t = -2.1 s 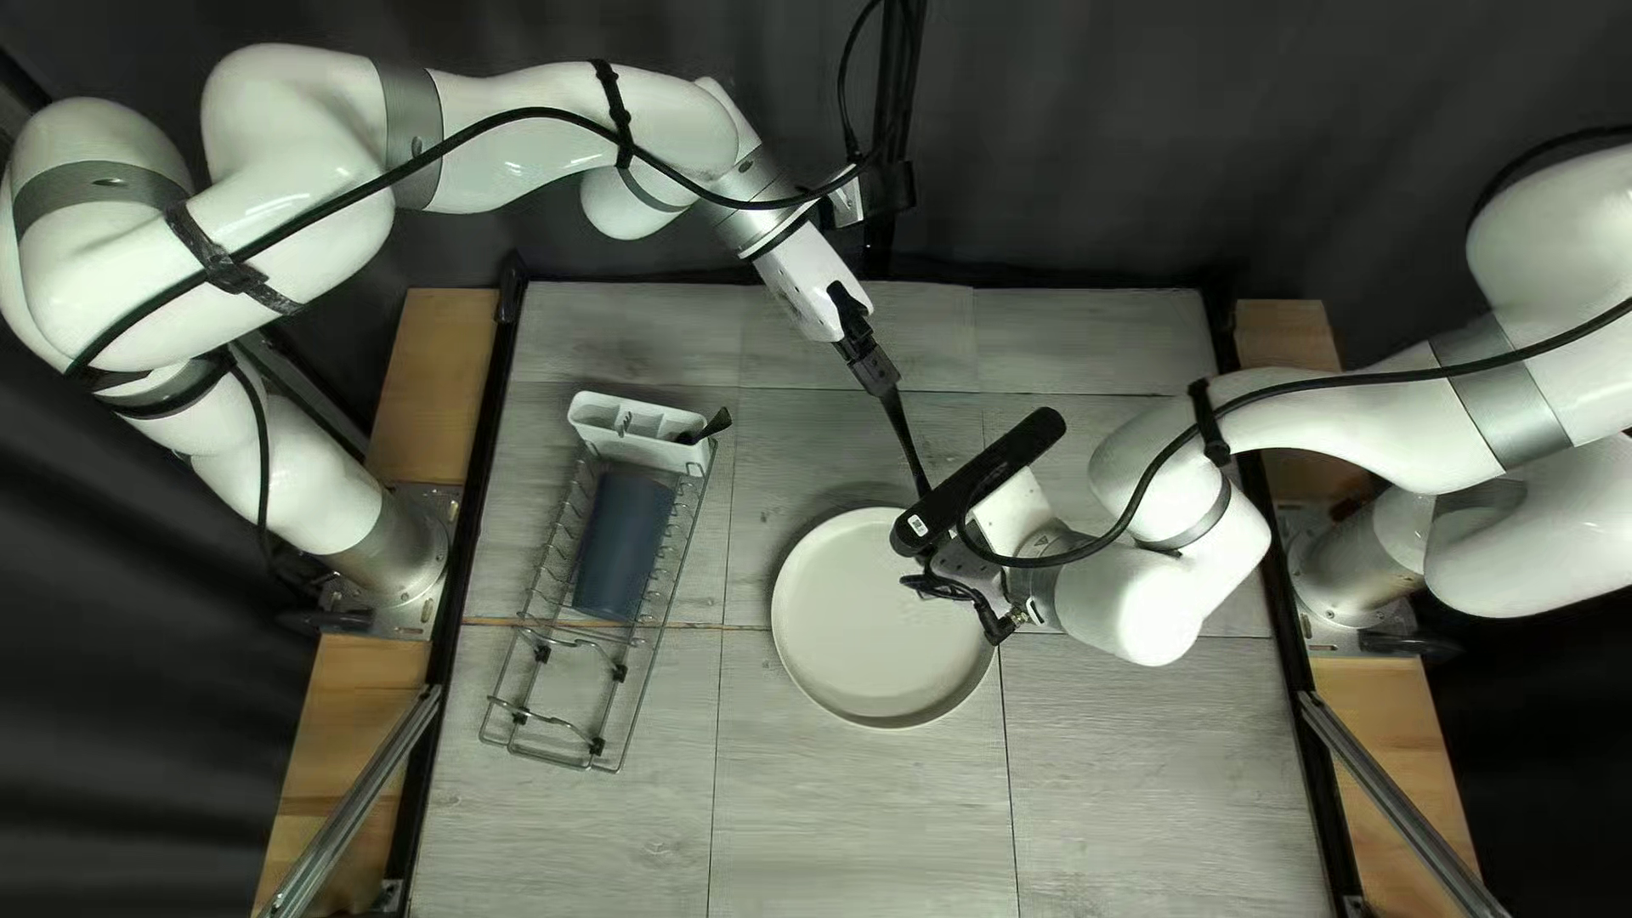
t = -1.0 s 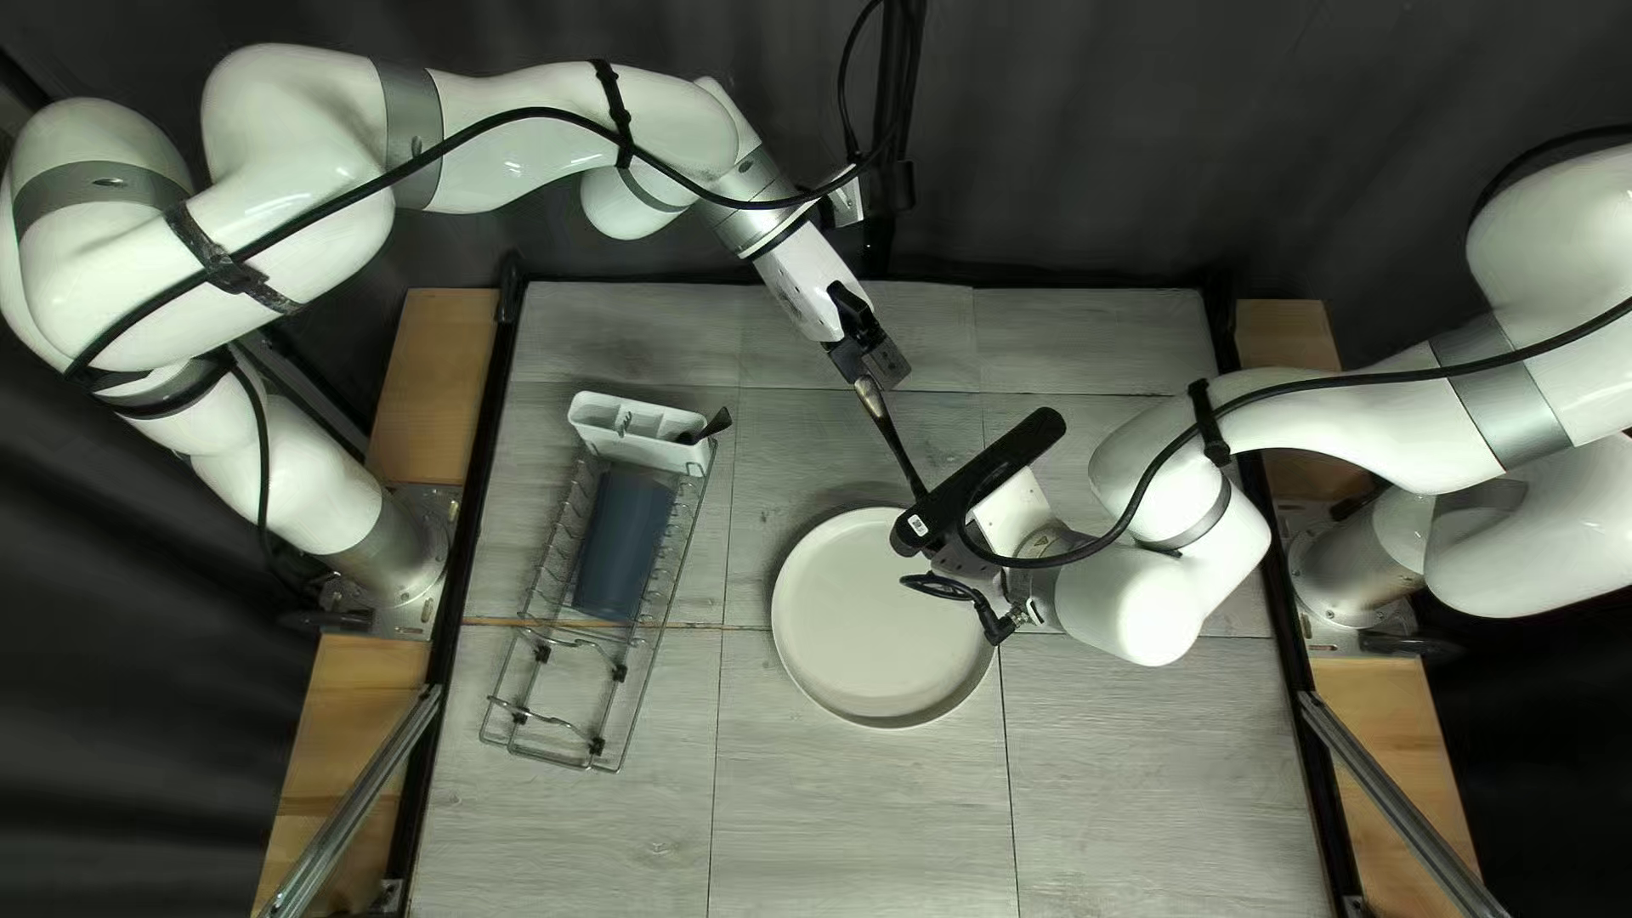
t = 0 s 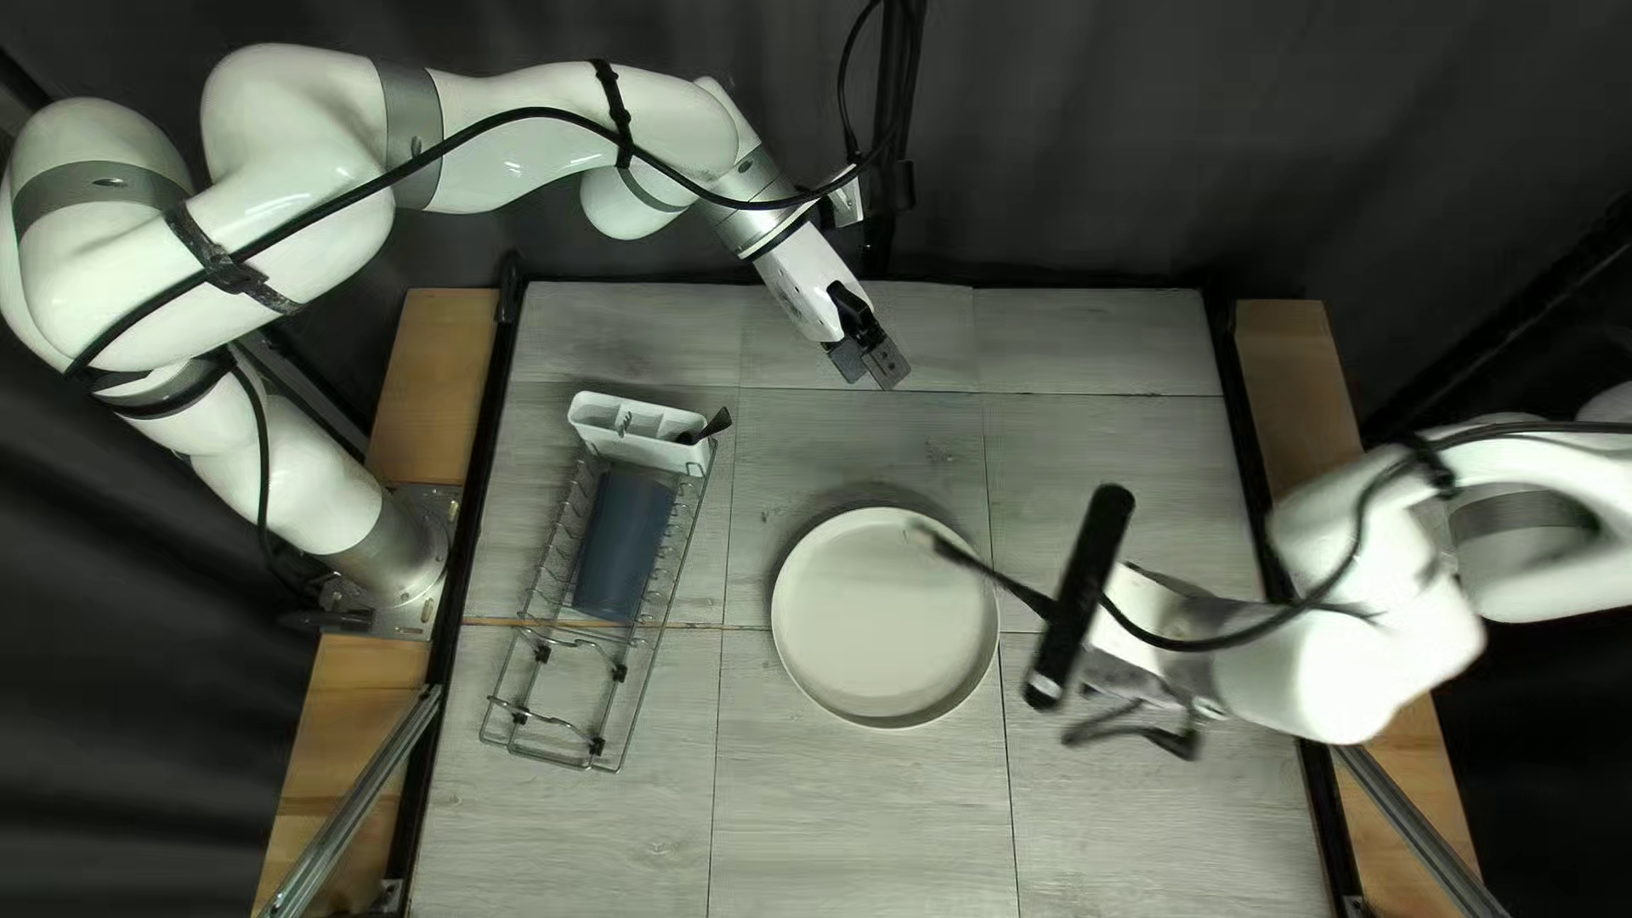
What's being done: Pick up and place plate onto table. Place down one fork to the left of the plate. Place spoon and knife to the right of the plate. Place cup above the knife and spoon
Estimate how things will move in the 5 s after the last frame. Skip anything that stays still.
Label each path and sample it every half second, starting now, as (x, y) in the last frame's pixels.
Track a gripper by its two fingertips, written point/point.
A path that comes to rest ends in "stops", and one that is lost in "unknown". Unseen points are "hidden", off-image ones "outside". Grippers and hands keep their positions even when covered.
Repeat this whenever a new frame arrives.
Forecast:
black knife: (1010, 587) (1067, 643) (1060, 694) (1088, 705) (1104, 706) (1078, 671) (1059, 652) (1038, 646) stops
robot's right gripper: (1064, 621)/(1065, 620) (1142, 641)/(1142, 641) (1119, 664)/(1119, 664) (1124, 661)/(1124, 661) (1111, 640)/(1111, 640) (1073, 603)/(1073, 603) (1049, 585)/(1049, 585) (1081, 577)/(1002, 583) (1107, 546)/(1024, 544) (1175, 533)/(1092, 483) (1256, 485)/(1194, 388)

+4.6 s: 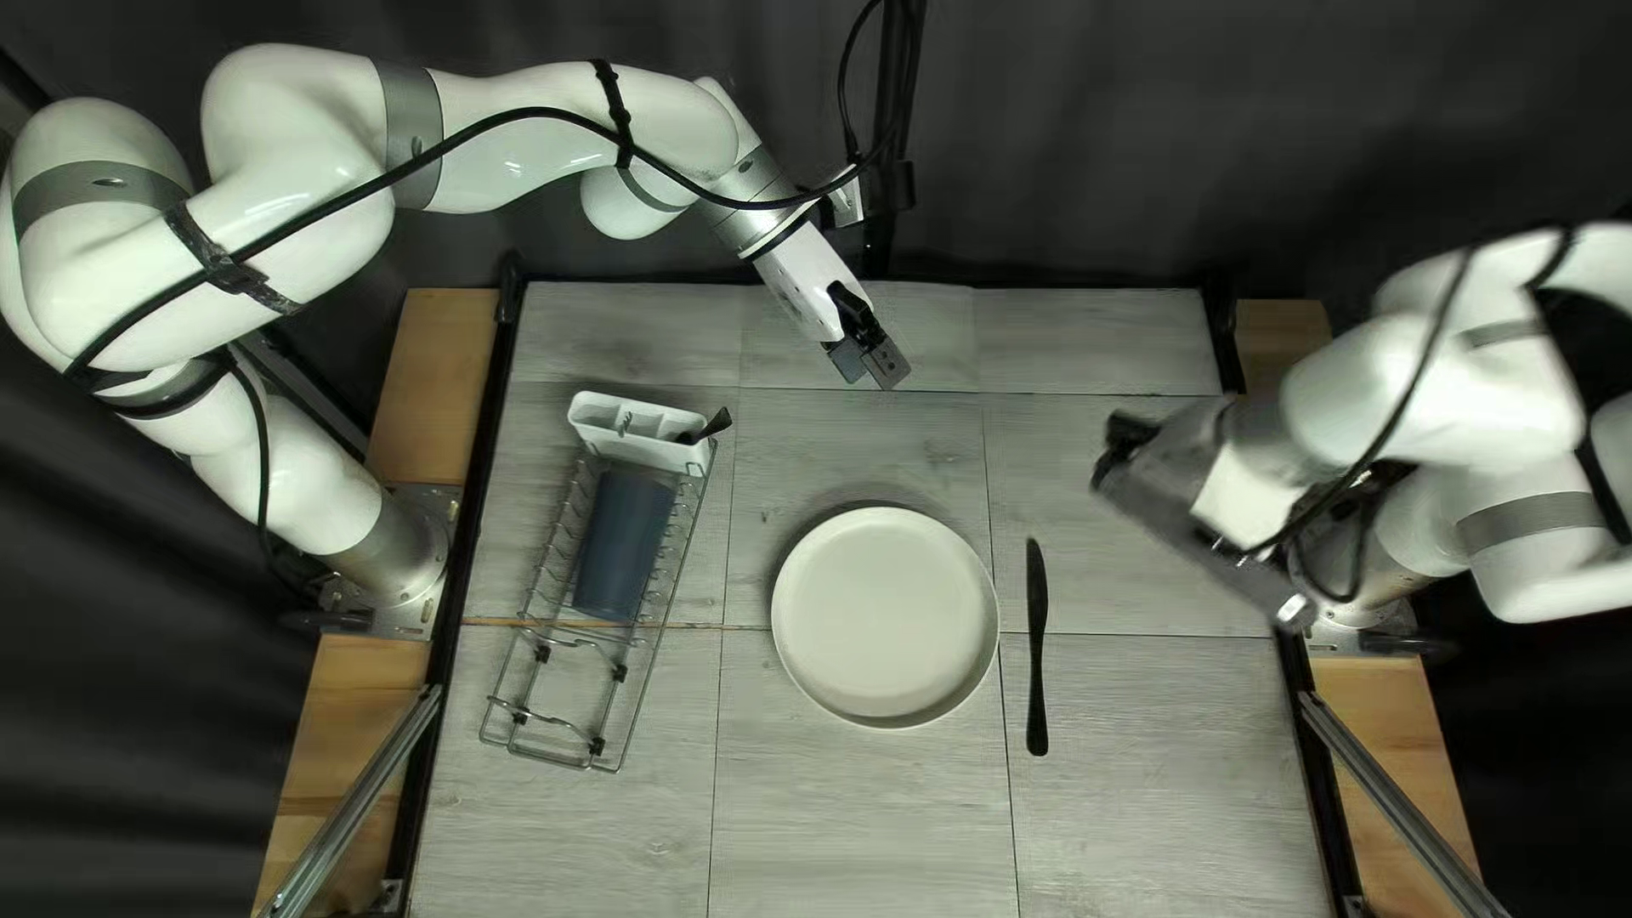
robot's left gripper: (859, 365)/(892, 369) (859, 365)/(892, 369) (853, 369)/(883, 382) (818, 357)/(831, 393) (819, 381)/(833, 437) (852, 405)/(864, 458) (888, 441)/(900, 500) (880, 441)/(893, 503) (830, 410)/(842, 485) (816, 388)/(791, 460) (797, 391)/(756, 452)
robot's right gripper: (1187, 528)/(1106, 470) (1256, 485)/(1195, 388) stops

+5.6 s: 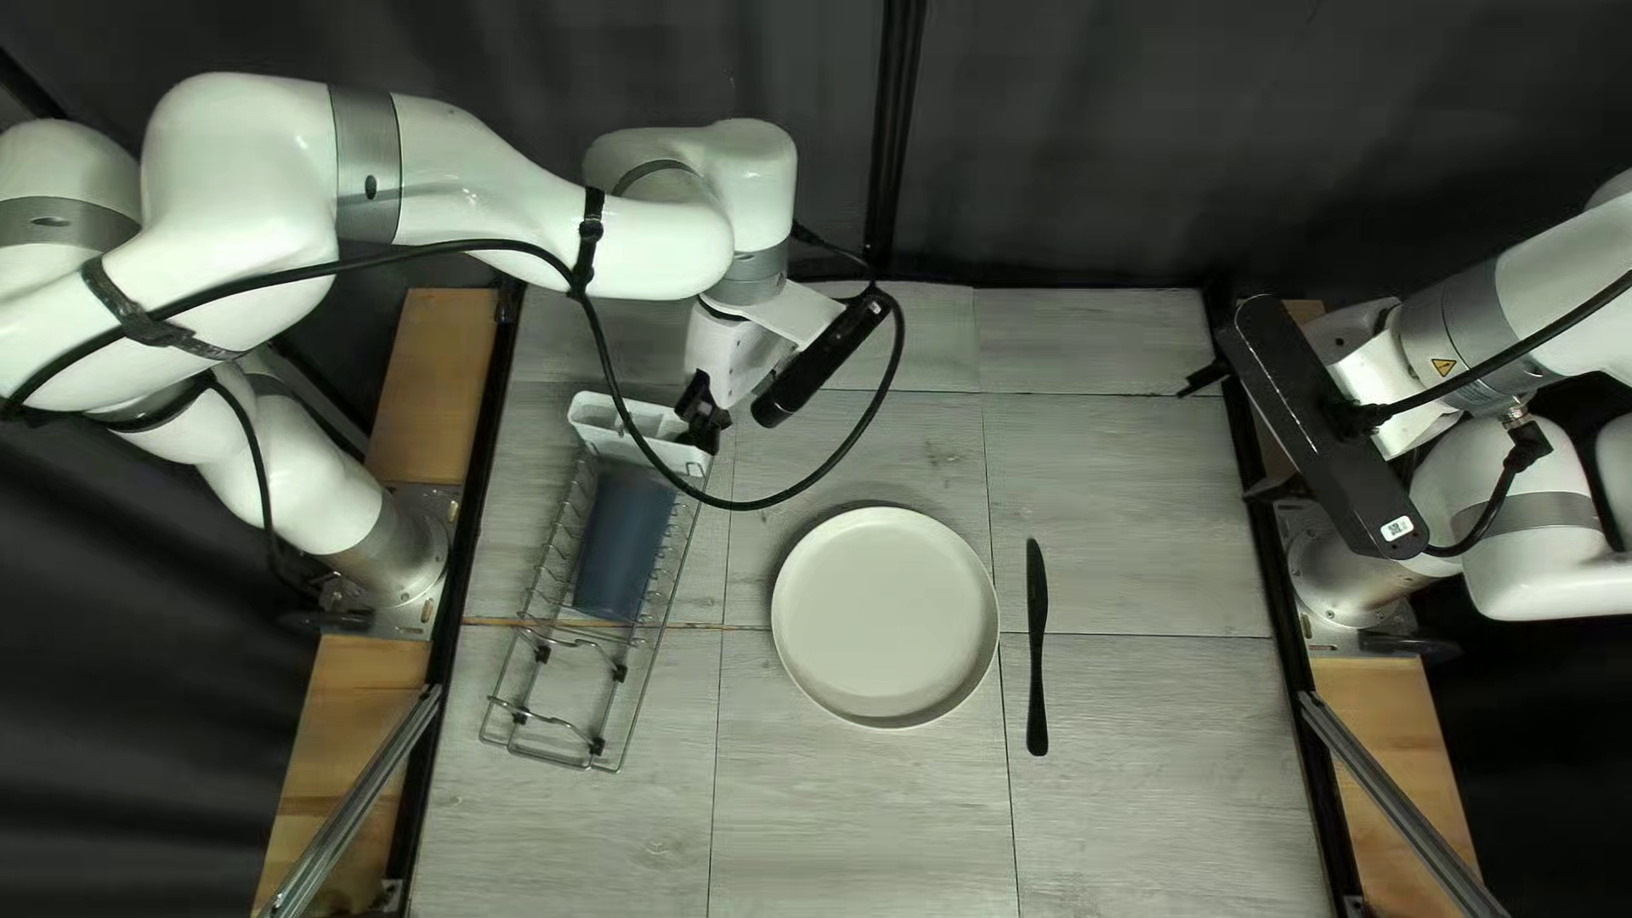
black spoon: (691, 439) (691, 439) (691, 439) (691, 439) (687, 437) (686, 399) (711, 370) (746, 395) (795, 438) (843, 458) (875, 485)
robot's left gripper: (756, 392)/(704, 442) (751, 395)/(694, 436) (750, 395)/(692, 437) (757, 401)/(687, 436) (718, 426)/(718, 426) (706, 386)/(706, 386) (728, 322)/(728, 322) (755, 322)/(755, 322) (785, 371)/(785, 371) (843, 394)/(843, 394) (861, 405)/(861, 405)

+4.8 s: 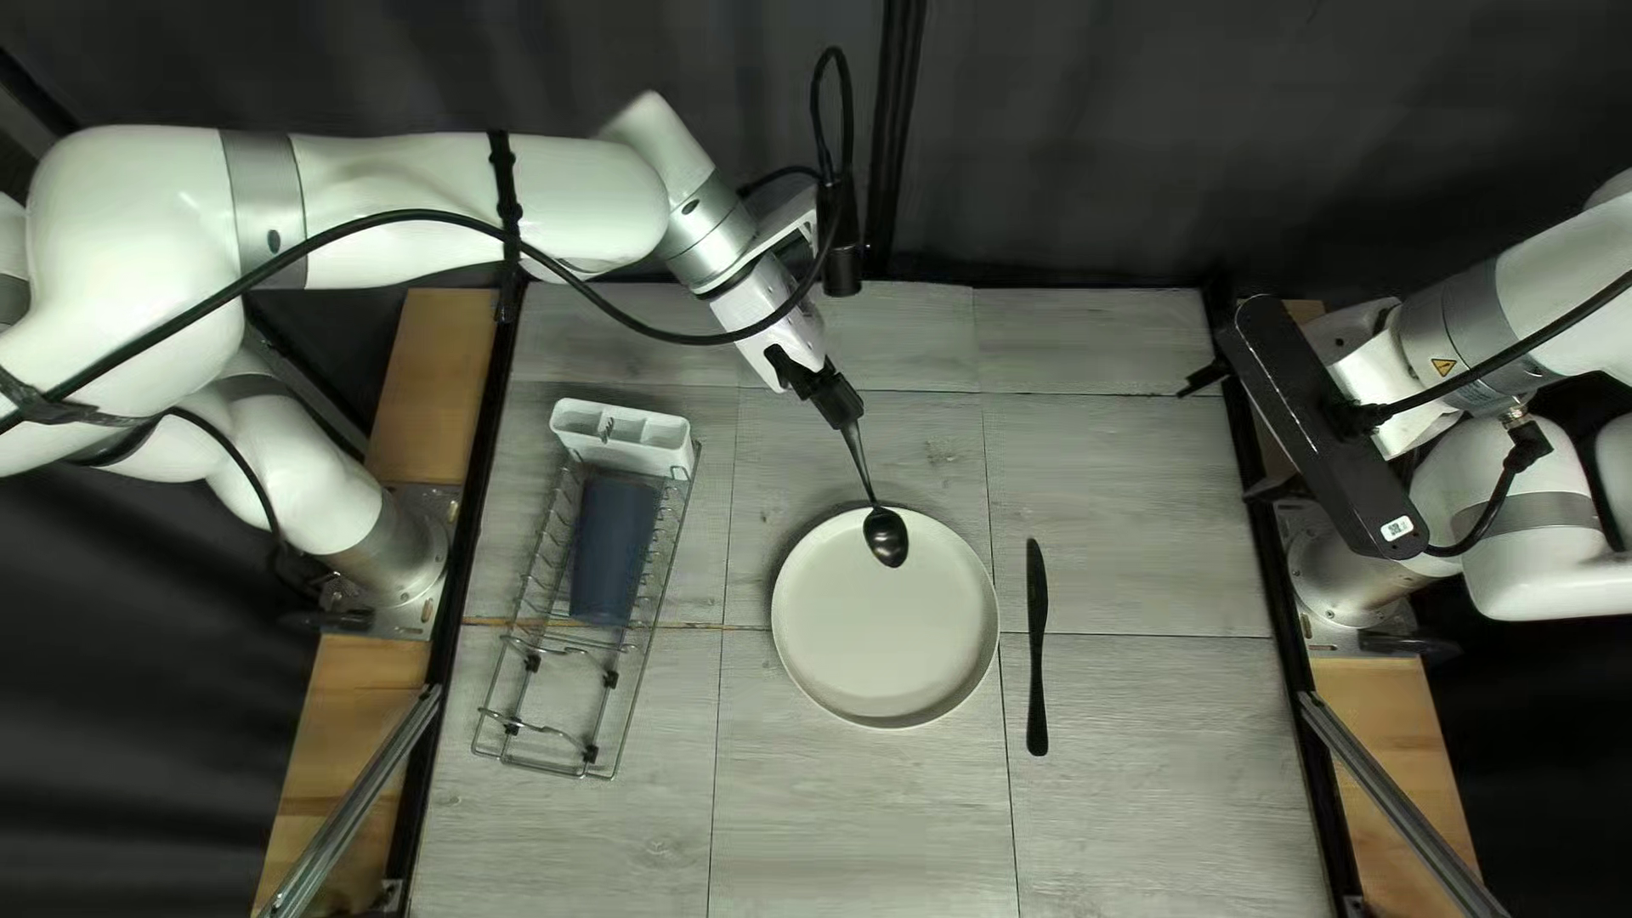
black spoon: (864, 479) (895, 497) stops
robot's right gripper: (1256, 485)/(1195, 388) (1256, 485)/(1195, 388) (1256, 485)/(1195, 388) (1256, 485)/(1195, 388) (1262, 504)/(1211, 402) (1189, 568)/(1167, 458) (1123, 600)/(1113, 489) (1014, 610)/(1049, 509) (961, 617)/(1021, 534) (908, 616)/(973, 544) (905, 592)/(970, 523)

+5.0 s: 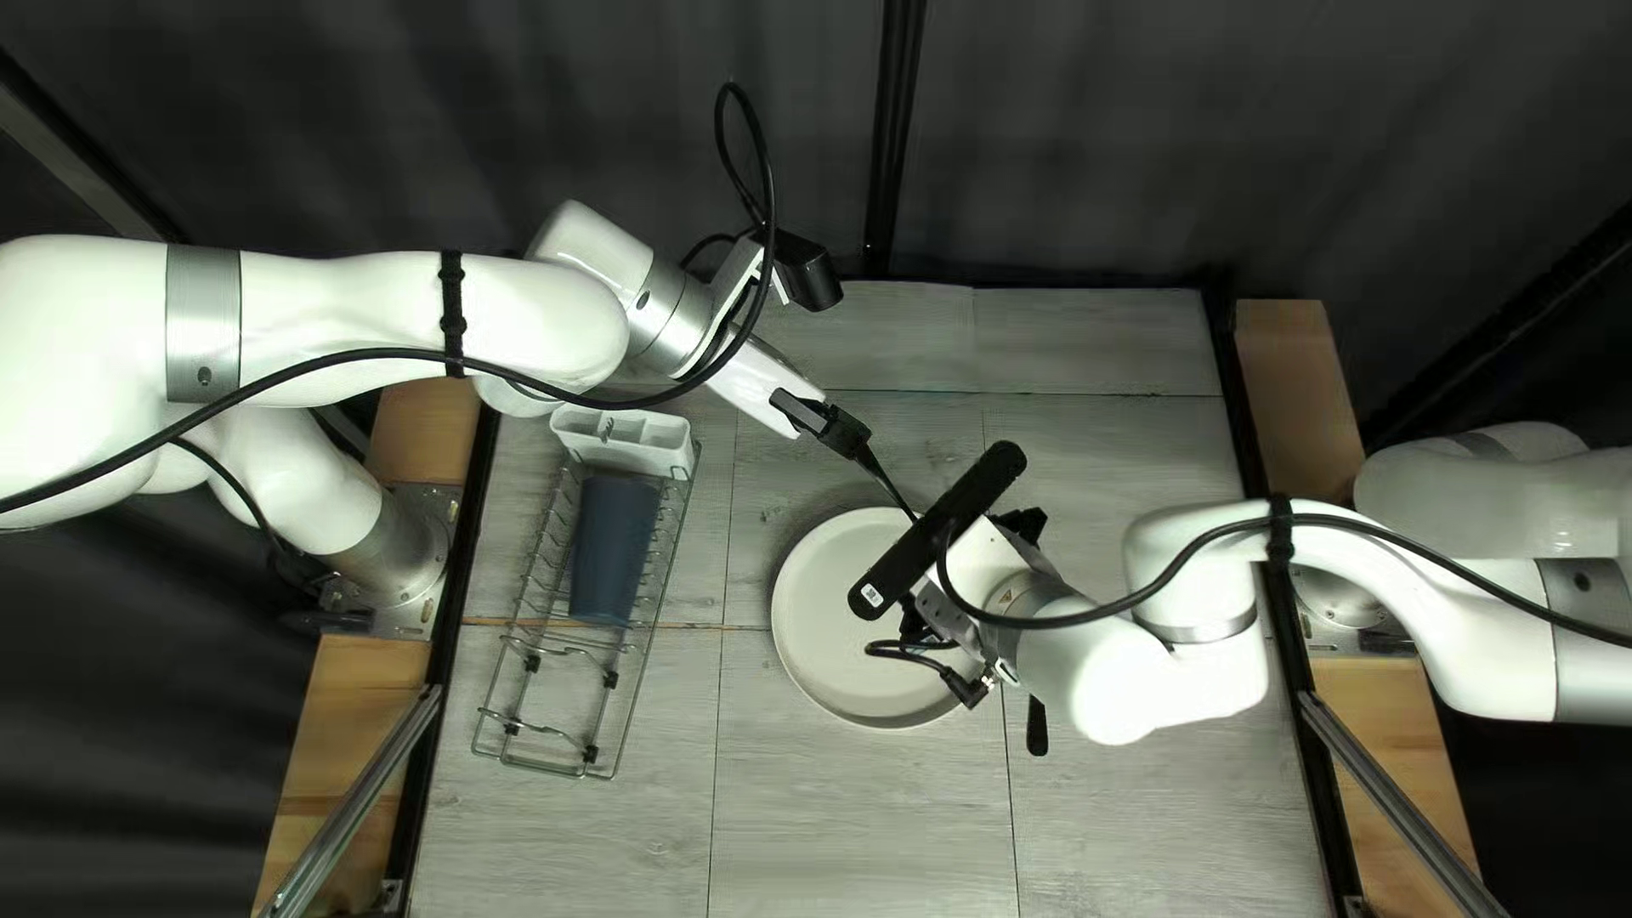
black spoon: (895, 497) (895, 497) (895, 497) (903, 507) (949, 553) (1037, 659) (1063, 701) (1097, 707) (1117, 706) (1119, 694) (1109, 683)
robot's left gripper: (855, 437)/(855, 437) (855, 437)/(855, 437) (829, 415)/(863, 447) stops
robot's right gripper: (905, 591)/(970, 522) (926, 546)/(926, 546) (926, 546)/(927, 546) (926, 546)/(927, 546) (992, 585)/(993, 584) (1110, 634)/(1110, 634) (1131, 651)/(1131, 651) (1150, 642)/(1150, 642) (1132, 626)/(1132, 626) (1120, 633)/(1120, 633) (1091, 617)/(1091, 617)

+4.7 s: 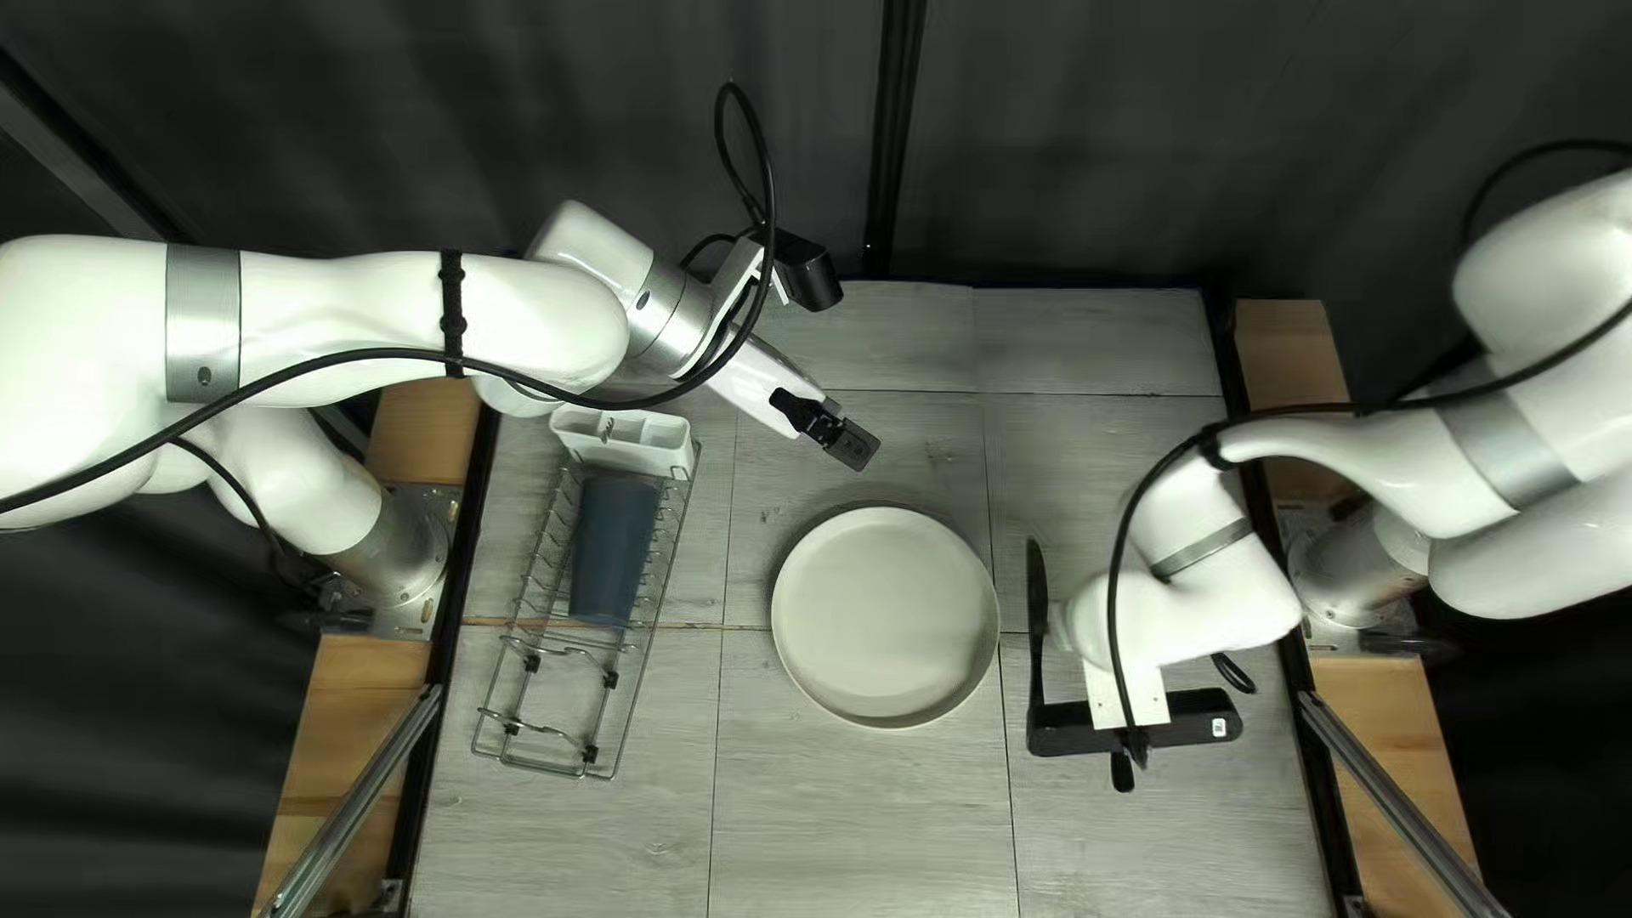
robot's left gripper: (829, 415)/(863, 447) (829, 415)/(863, 447) (829, 415)/(863, 447) (829, 415)/(863, 447) (829, 415)/(863, 447) (829, 415)/(863, 447) (829, 415)/(863, 447) (829, 415)/(863, 447) (790, 405)/(816, 453) (742, 425)/(763, 505) (724, 433)/(747, 519)
robot's right gripper: (1100, 624)/(1100, 624) (1087, 617)/(1087, 617) (1091, 604)/(1091, 604) (1101, 602)/(1071, 604) (1136, 589)/(1054, 590) (1177, 525)/(1088, 496) (1230, 428)/(1165, 344) stops

